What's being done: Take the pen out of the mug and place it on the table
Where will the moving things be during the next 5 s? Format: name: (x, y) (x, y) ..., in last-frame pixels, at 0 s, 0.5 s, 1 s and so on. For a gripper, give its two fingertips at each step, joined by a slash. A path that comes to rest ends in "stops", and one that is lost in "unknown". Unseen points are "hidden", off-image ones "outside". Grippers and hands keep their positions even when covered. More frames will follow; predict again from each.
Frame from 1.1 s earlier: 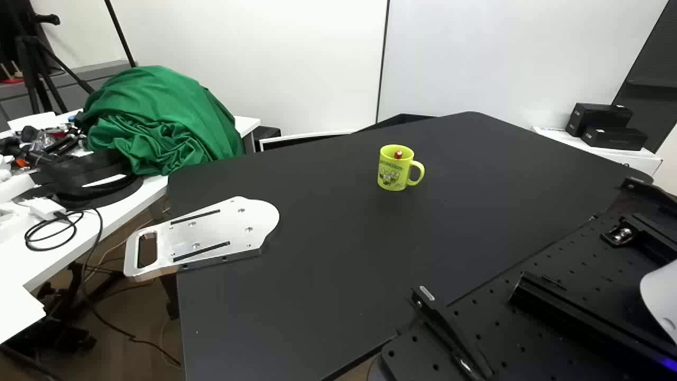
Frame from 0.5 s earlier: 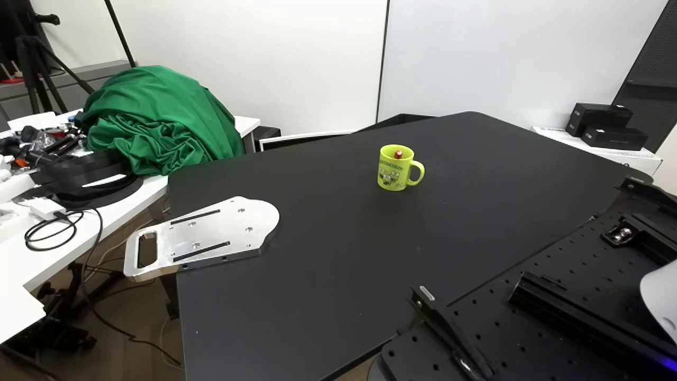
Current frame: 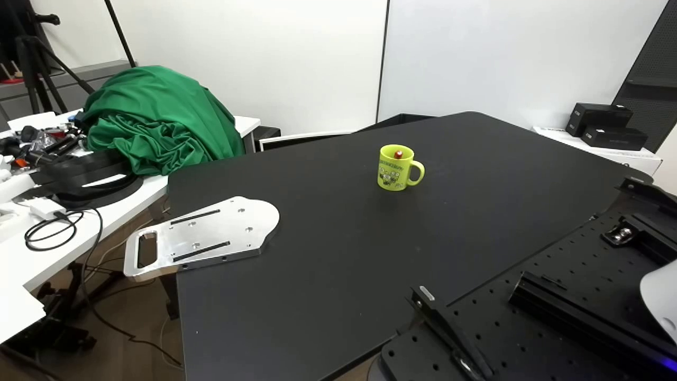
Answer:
gripper: outside outside outside (461, 35)/(428, 37) (436, 69)/(406, 70) (417, 95)/(384, 95) (400, 120)/(367, 116) (402, 139)/(368, 134) (410, 145)/(376, 138) (415, 148)/(381, 140) (415, 154)/(381, 147)

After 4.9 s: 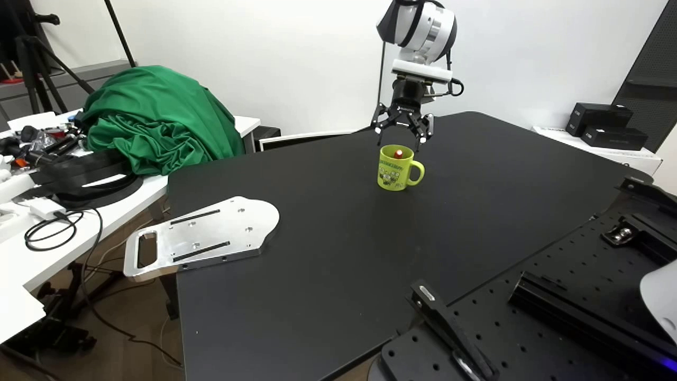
gray pen with red cap: (394, 168) (394, 168) (393, 166) (392, 163) (391, 128) (415, 97) (428, 109) (437, 132) (446, 155) (448, 159) (450, 163)
gripper: (415, 153)/(381, 145) (415, 157)/(382, 150) (406, 160)/(389, 156) (400, 157)/(391, 155) (398, 122)/(390, 119) (424, 86)/(415, 83) (448, 95)/(440, 94) (453, 122)/(446, 122) (459, 159)/(453, 160) (463, 169)/(451, 170) (462, 121)/(438, 122)

